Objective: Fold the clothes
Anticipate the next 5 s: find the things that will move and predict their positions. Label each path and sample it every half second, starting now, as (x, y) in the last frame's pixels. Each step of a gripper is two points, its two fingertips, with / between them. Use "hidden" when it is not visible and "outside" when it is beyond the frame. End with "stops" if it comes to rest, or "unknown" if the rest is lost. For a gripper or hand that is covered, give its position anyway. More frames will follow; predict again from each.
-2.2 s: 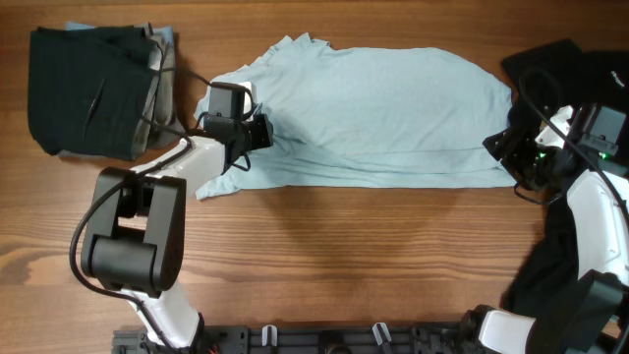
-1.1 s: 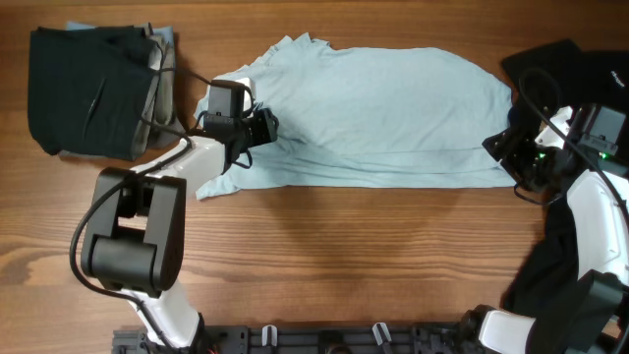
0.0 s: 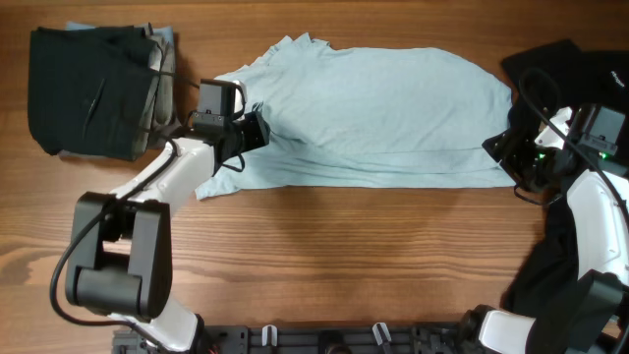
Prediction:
robot's left gripper: (252, 132)/(266, 128) (218, 126)/(236, 122) (226, 117)/(241, 114) (227, 128)/(244, 126) (236, 119)/(236, 119) (236, 100)/(236, 100) (225, 93)/(251, 87) (250, 105)/(263, 103) (258, 114)/(270, 112) (266, 115)/(271, 115) (273, 108)/(273, 108)

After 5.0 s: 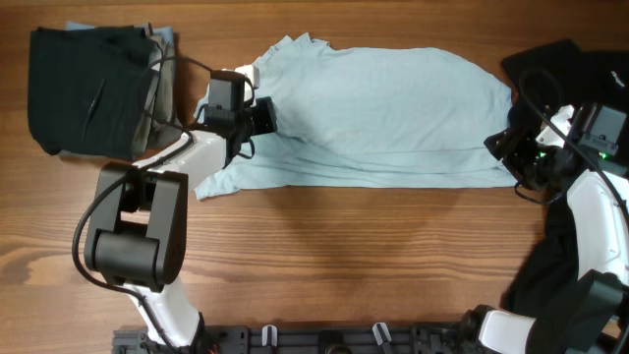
robot's left gripper: (273, 108)/(273, 108) (291, 94)/(291, 94) (286, 99)/(309, 96) (251, 106)/(251, 106) (237, 108)/(246, 104) (245, 106)/(256, 102) (252, 94)/(252, 94) (248, 79)/(254, 76) (252, 110)/(252, 110) (251, 75)/(251, 75) (231, 87)/(240, 84)

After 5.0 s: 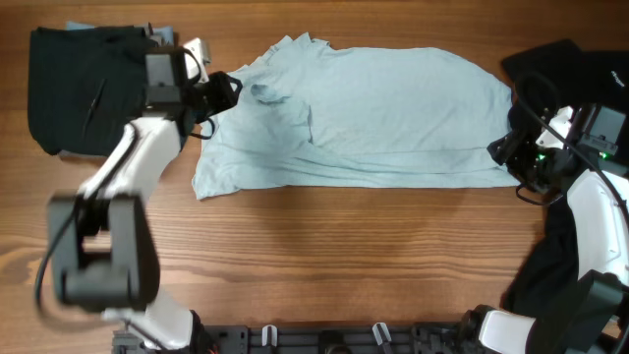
robot's left gripper: (231, 87)/(240, 84) (254, 133)/(262, 131) (285, 146)/(299, 150) (250, 140)/(269, 141) (251, 158)/(269, 158) stops
robot's right gripper: (490, 147)/(508, 163) (447, 159)/(460, 167) (471, 163)/(484, 177) (510, 150)/(524, 167) (514, 153)/(519, 158) (518, 135)/(518, 136) (525, 130)/(526, 131) (522, 119)/(534, 137) (436, 137)/(451, 145) (378, 168)/(394, 170) (373, 164)/(395, 165)

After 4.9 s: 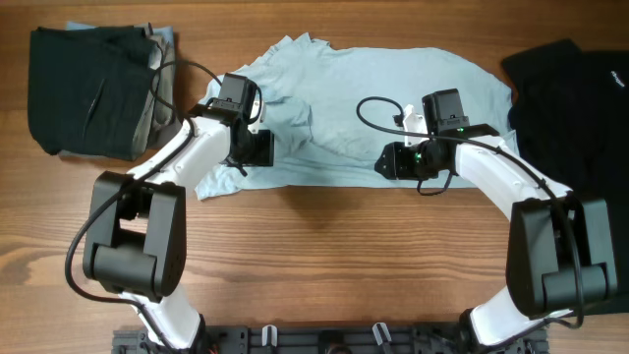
robot's right gripper: (375, 168)/(394, 168) (375, 161)/(391, 159) (381, 169)/(382, 169) (382, 171)/(382, 171) (377, 158)/(380, 158) (389, 143)/(399, 144) (395, 165)/(410, 167) (387, 165)/(401, 169) (379, 160)/(394, 167) (372, 165)/(385, 176) (383, 154)/(397, 167)

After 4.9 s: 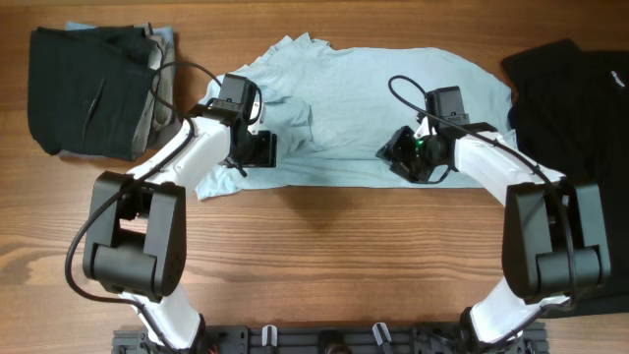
robot's right gripper: (379, 154)/(392, 167) (391, 136)/(399, 142) (402, 129)/(420, 139) (434, 145)/(451, 158) (446, 104)/(466, 119) (486, 111)/(513, 132) (480, 117)/(501, 136) (483, 99)/(506, 122) (486, 136)/(507, 154) (493, 142)/(514, 159) (492, 147)/(506, 159)

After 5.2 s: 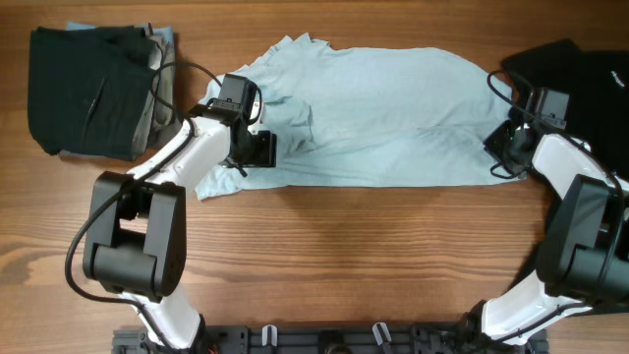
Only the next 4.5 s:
robot's right gripper: (494, 146)/(500, 152) (496, 129)/(500, 132) (497, 132)/(511, 144) (496, 126)/(504, 132) (499, 124)/(499, 125) (497, 123)/(504, 128) (505, 132)/(517, 142) (503, 133)/(510, 139) (504, 120)/(504, 120) (509, 112)/(512, 115)

